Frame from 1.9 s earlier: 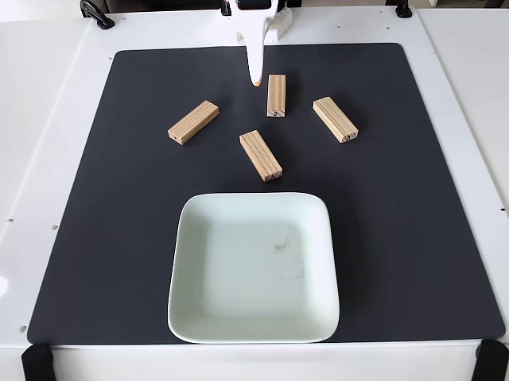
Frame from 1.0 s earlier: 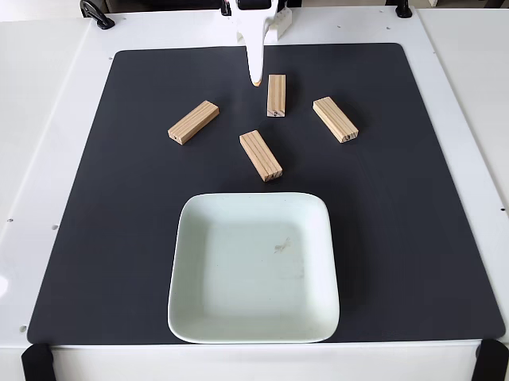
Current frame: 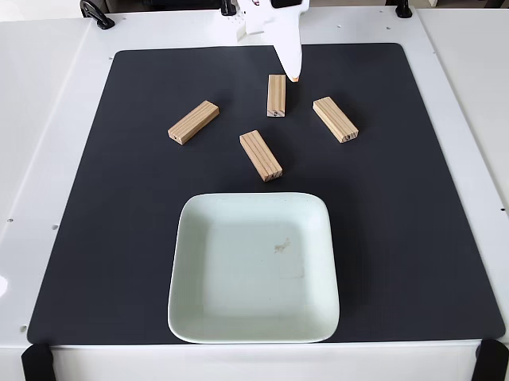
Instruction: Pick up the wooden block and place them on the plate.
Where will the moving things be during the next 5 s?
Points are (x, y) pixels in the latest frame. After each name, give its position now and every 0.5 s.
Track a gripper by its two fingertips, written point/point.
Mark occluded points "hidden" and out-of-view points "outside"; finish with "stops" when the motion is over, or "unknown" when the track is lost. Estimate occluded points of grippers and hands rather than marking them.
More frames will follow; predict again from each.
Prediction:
gripper: (293, 85)/(293, 85) (295, 85)/(295, 85) (310, 63)/(310, 63) (306, 49)/(306, 49) (302, 106)/(302, 106) (271, 137)/(271, 137) (276, 134)/(252, 145) (272, 132)/(218, 154) (277, 145)/(223, 167) (276, 150)/(225, 173) (272, 152)/(220, 174)

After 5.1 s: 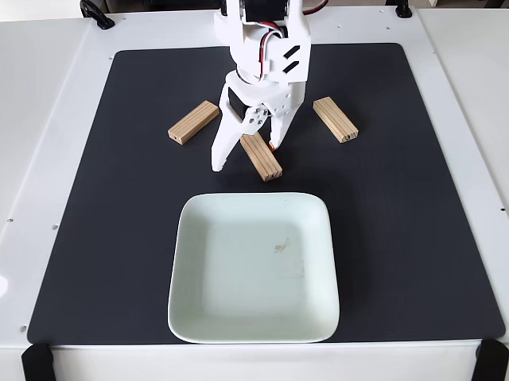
wooden block: (261, 156) (259, 158) (275, 150) (279, 105) (269, 94) (261, 154) (255, 238) (250, 305) (256, 302) (262, 299) (266, 295)
gripper: (272, 152)/(220, 174) (272, 157)/(242, 170) (272, 161)/(260, 166) (292, 102)/(282, 107) (263, 69)/(268, 57) (230, 217)/(230, 212) (235, 301)/(235, 304) (253, 316)/(254, 320) (272, 316)/(274, 320) (279, 316)/(282, 321) (280, 316)/(288, 329)

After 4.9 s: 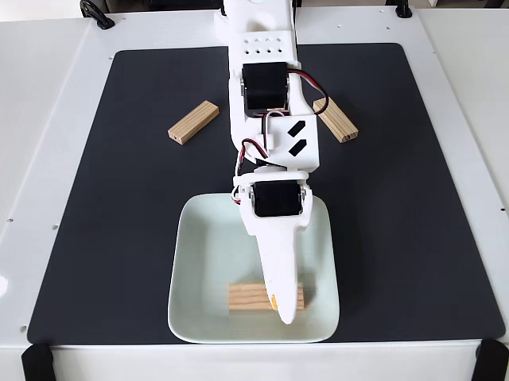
gripper: (280, 317)/(288, 329) (280, 294)/(289, 303) (312, 146)/(313, 144) (299, 89)/(299, 89) (277, 50)/(278, 50) (272, 62)/(273, 62) (278, 87)/(279, 87) (269, 91)/(298, 92) (258, 92)/(296, 93) (261, 99)/(298, 100) (263, 100)/(289, 101)

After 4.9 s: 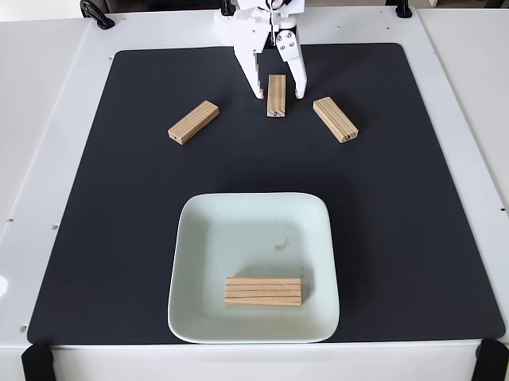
wooden block: (276, 95) (272, 97) (278, 111) (287, 154) (265, 228) (244, 259) (241, 263) (247, 269) (247, 276) (248, 277) (252, 297)
gripper: (263, 100)/(298, 101) (263, 98)/(274, 98) (274, 101)/(285, 103) (288, 162)/(293, 166) (272, 234)/(273, 241) (243, 264)/(241, 271) (241, 268)/(239, 275) (249, 275)/(247, 281) (250, 281)/(249, 289) (250, 282)/(249, 290) (250, 282)/(247, 308)

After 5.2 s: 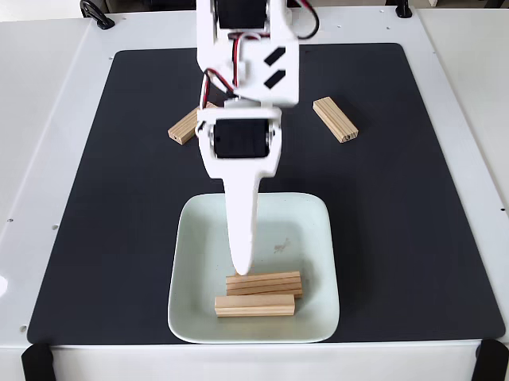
gripper: (250, 258)/(246, 280) (277, 136)/(287, 147) (262, 92)/(263, 93) (263, 77)/(263, 77) (300, 98)/(300, 98) (304, 98)/(351, 84) (302, 104)/(350, 91) (307, 113)/(353, 101) (314, 126)/(360, 113) (321, 125)/(366, 112) (325, 129)/(370, 116)

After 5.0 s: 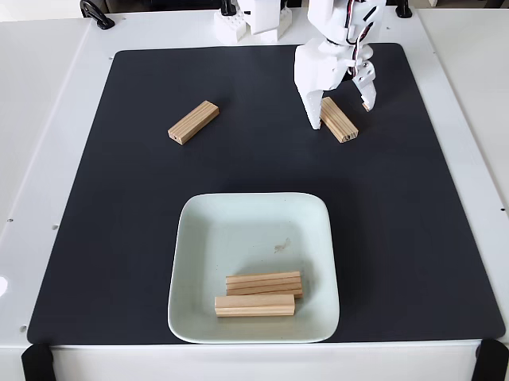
wooden block: (336, 120) (336, 120) (346, 118) (388, 78) (369, 98) (267, 218) (253, 251) (261, 251) (263, 253) (264, 254) (267, 247)
gripper: (325, 129)/(370, 116) (324, 131)/(355, 122) (329, 130)/(341, 127) (384, 80)/(401, 78) (363, 114)/(370, 112) (248, 232)/(245, 239) (259, 254)/(259, 263) (263, 254)/(263, 263) (263, 257)/(263, 265) (262, 260)/(262, 268) (258, 260)/(256, 288)

